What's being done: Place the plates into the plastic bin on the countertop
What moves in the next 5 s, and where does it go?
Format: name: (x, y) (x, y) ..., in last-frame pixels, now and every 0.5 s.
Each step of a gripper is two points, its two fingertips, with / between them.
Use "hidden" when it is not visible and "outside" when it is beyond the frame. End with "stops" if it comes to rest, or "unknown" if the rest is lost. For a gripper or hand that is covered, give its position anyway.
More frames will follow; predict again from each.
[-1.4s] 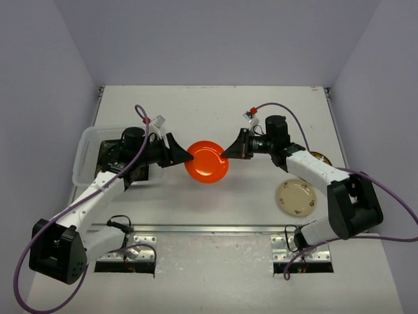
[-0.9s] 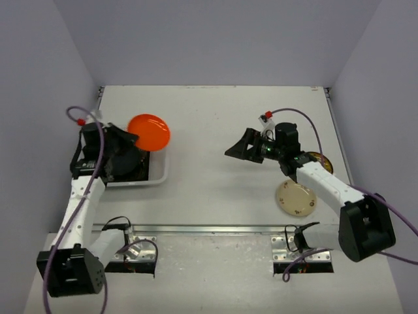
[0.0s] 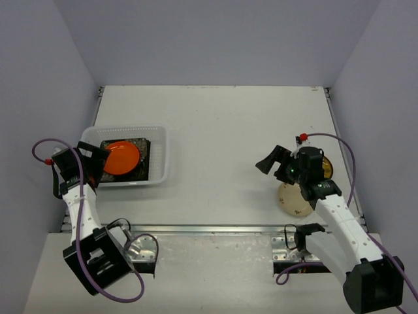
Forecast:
cream floral plate: (296, 198) (296, 198) (296, 198) (296, 198) (295, 198) (175, 143) (119, 139) (120, 155) stops
robot's left gripper: (101, 172)/(110, 152) (158, 153)/(175, 146) (249, 177)/(267, 179) (279, 180)/(286, 180) (283, 187)/(283, 187) (205, 134)/(205, 134) (104, 160)/(104, 160) (100, 171)/(109, 152) (112, 164)/(128, 150) (122, 154)/(143, 147) (123, 155)/(143, 149)
robot's right gripper: (258, 164)/(274, 172) (263, 160)/(281, 164) (289, 167)/(310, 170) (287, 179)/(309, 182) (286, 180)/(308, 183) (281, 180)/(302, 183) (270, 179)/(290, 182) (266, 178)/(285, 182) (270, 170)/(288, 181) (303, 178)/(304, 199) (314, 168)/(306, 186)

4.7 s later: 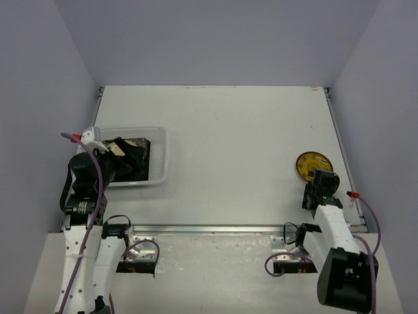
yellow patterned plate: (314, 167) (314, 165) (311, 161) (264, 150) (211, 167) (198, 166) (104, 142) (121, 154) stops
robot's left gripper: (122, 155)/(143, 149) (123, 155)/(144, 149) (124, 156)/(145, 150) (141, 155)/(160, 152) (182, 162)/(195, 162) (187, 161)/(187, 161) (95, 153)/(95, 153) (99, 165)/(109, 146) (102, 139)/(128, 131) (76, 171)/(104, 163) (73, 174)/(101, 166)
robot's right gripper: (310, 176)/(306, 197) (314, 165)/(307, 181) (307, 174)/(307, 174) (278, 162)/(278, 162) (227, 172)/(227, 172) (220, 169)/(231, 170) (238, 166)/(252, 168) (247, 166)/(263, 165) (278, 164)/(302, 160) (297, 185)/(323, 178) (297, 183)/(323, 177)

